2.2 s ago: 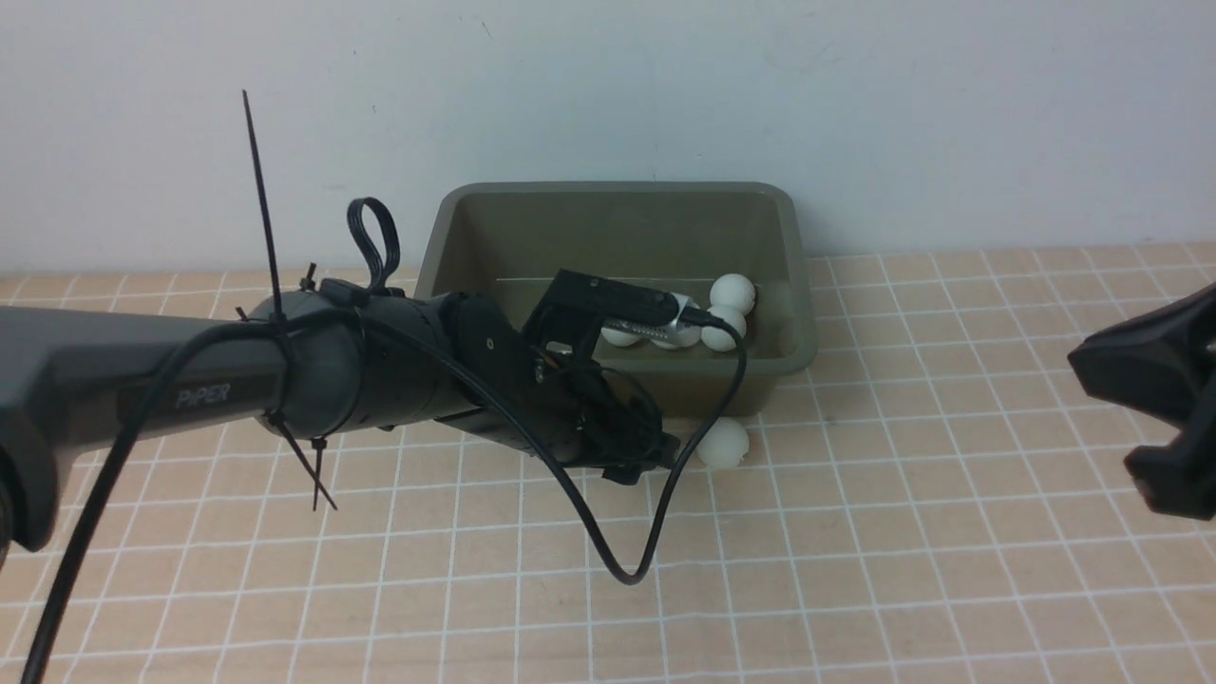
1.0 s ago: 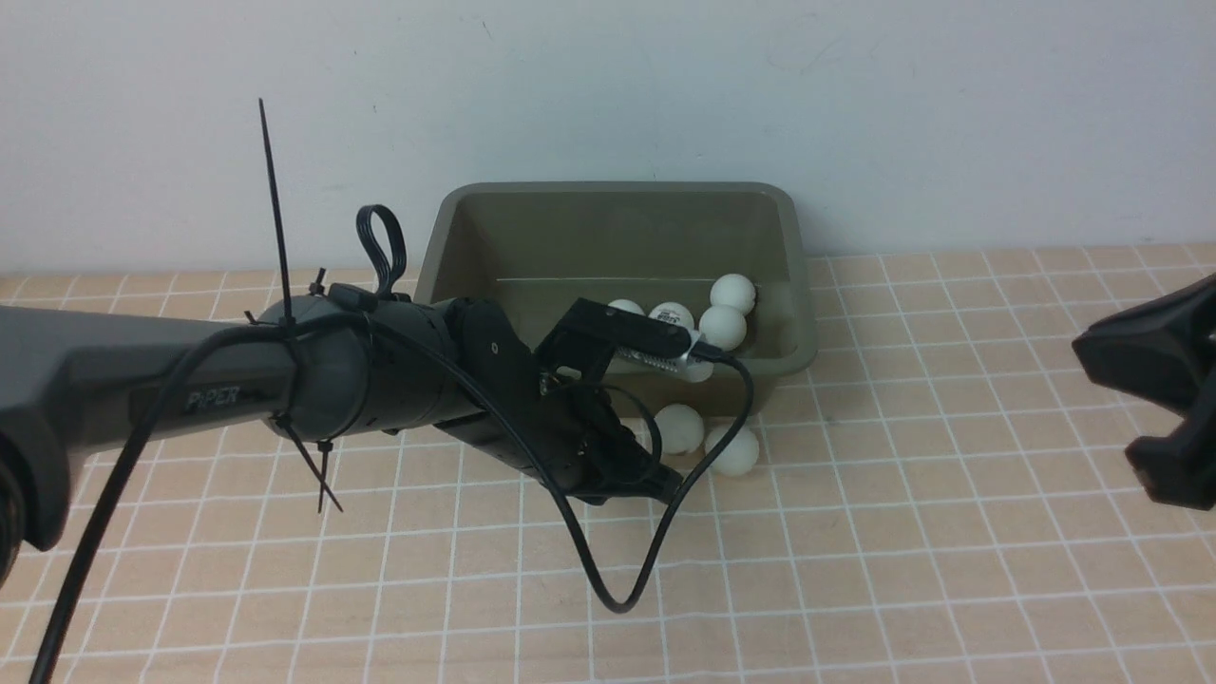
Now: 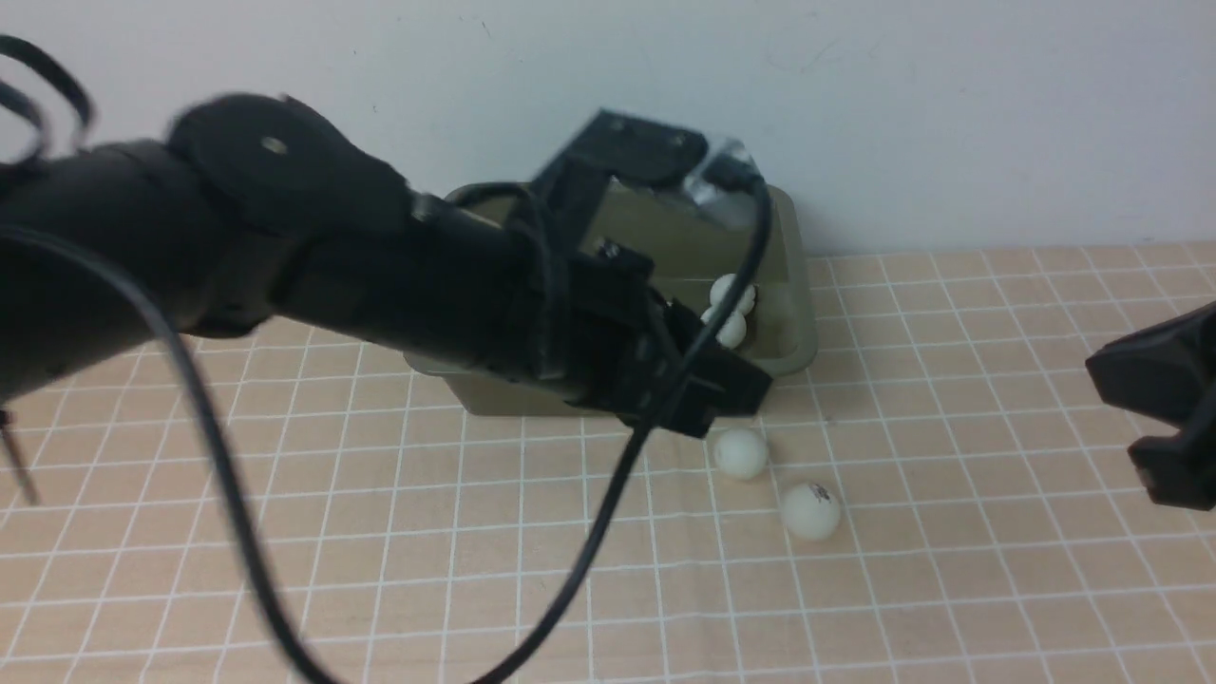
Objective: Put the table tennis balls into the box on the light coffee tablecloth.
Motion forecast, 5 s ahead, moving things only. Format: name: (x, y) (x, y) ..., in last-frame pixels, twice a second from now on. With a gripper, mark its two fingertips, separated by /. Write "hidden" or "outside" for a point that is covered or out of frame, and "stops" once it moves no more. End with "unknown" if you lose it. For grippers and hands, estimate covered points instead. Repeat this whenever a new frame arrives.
white table tennis ball: (811, 511) (828, 530) (842, 545) hidden hidden (692, 262) (663, 313) (641, 366) (611, 372) (597, 372) (593, 372)
white table tennis ball: (739, 454) (725, 465) (713, 474) (707, 479) (707, 483) (705, 487) (705, 488) (705, 488) (705, 488) (704, 488) (700, 475)
white table tennis ball: hidden hidden (671, 325) (671, 325) (671, 325) (671, 325) (672, 320) (673, 302) (671, 283) (659, 285) (660, 285)
robot's left gripper: (743, 388)/(757, 399) (395, 201)/(455, 246) (285, 222)/(357, 266) (280, 227)/(353, 271) (280, 230)/(353, 273) (278, 246)/(350, 289) (284, 268)/(355, 310) (287, 277)/(358, 319) (289, 261)/(361, 304) stops
robot's right gripper: (1110, 374)/(1113, 371) (1012, 455)/(1016, 453) (854, 517)/(899, 475) (833, 567)/(881, 526) (856, 566)/(894, 535) (789, 318)/(828, 284) (644, 272)/(679, 249) (743, 180)/(796, 151) (829, 317)/(876, 299) (699, 429)/(749, 412) (676, 475)/(743, 459)

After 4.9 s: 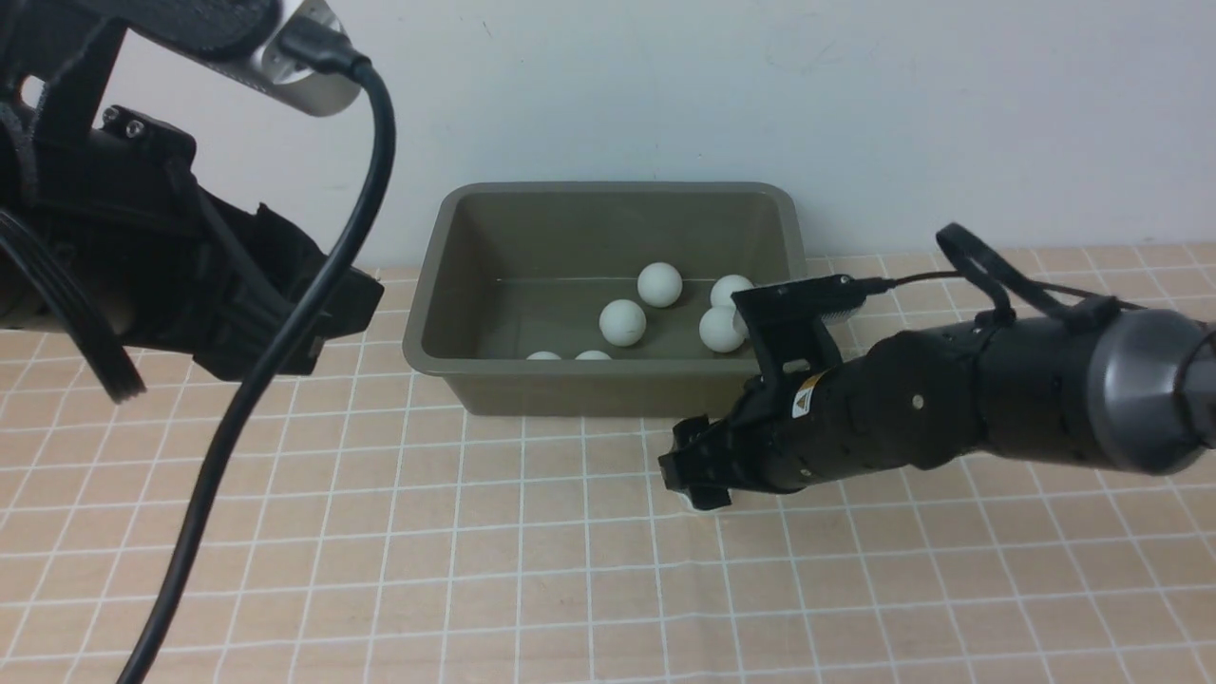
white table tennis ball: (593, 372) (593, 372) (593, 372) (593, 372) (593, 372) (591, 372) (577, 372) (558, 372) stops
white table tennis ball: (699, 486) (703, 432) (706, 377) (695, 310) (663, 300) (641, 378) (646, 375) stops
robot's left gripper: (293, 262)/(364, 304) (299, 263)/(370, 304) (300, 264)/(371, 304) (301, 269)/(372, 310) (297, 296)/(366, 338) (300, 277)/(370, 318) (305, 247)/(377, 286) (315, 241)/(387, 279) (318, 228)/(390, 266) (343, 223)/(415, 255) (308, 203)/(382, 232)
robot's right gripper: (677, 471)/(744, 455) (667, 484)/(729, 469) (721, 439)/(763, 418) (672, 323)/(710, 300) (681, 260)/(722, 246) (731, 108)/(795, 90) outside outside outside stops

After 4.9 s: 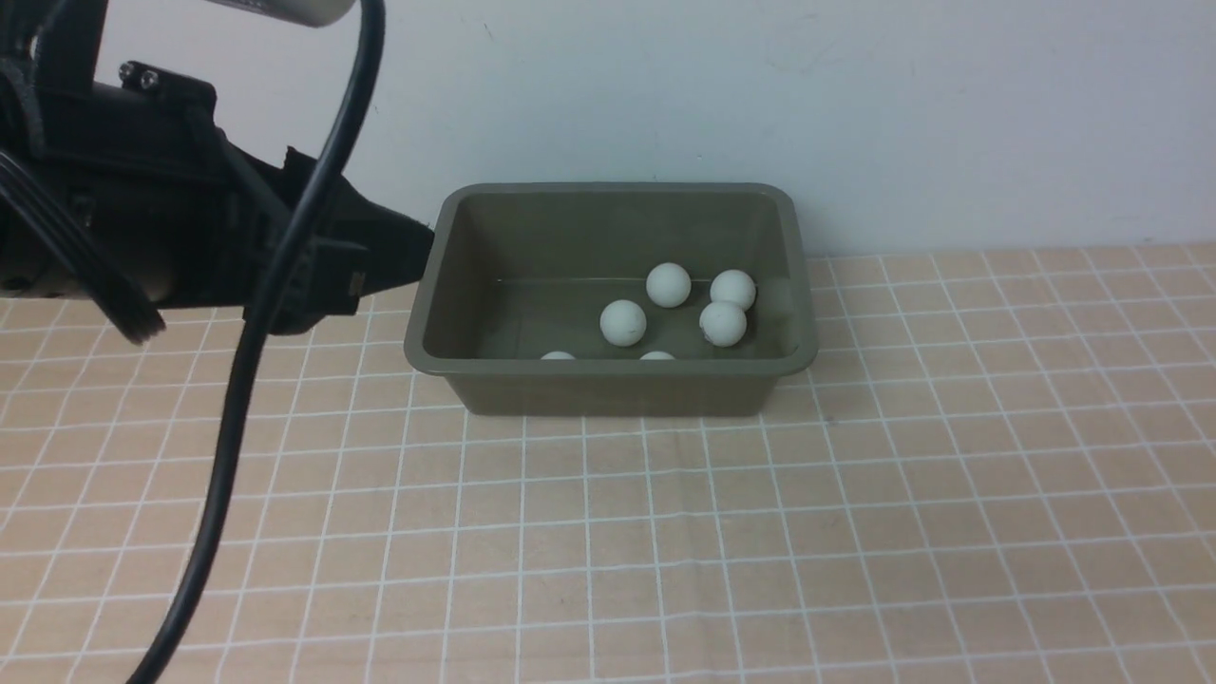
robot's left gripper: (343, 220)/(416, 251) outside/(12, 280) outside/(63, 614) outside/(74, 678) outside stops

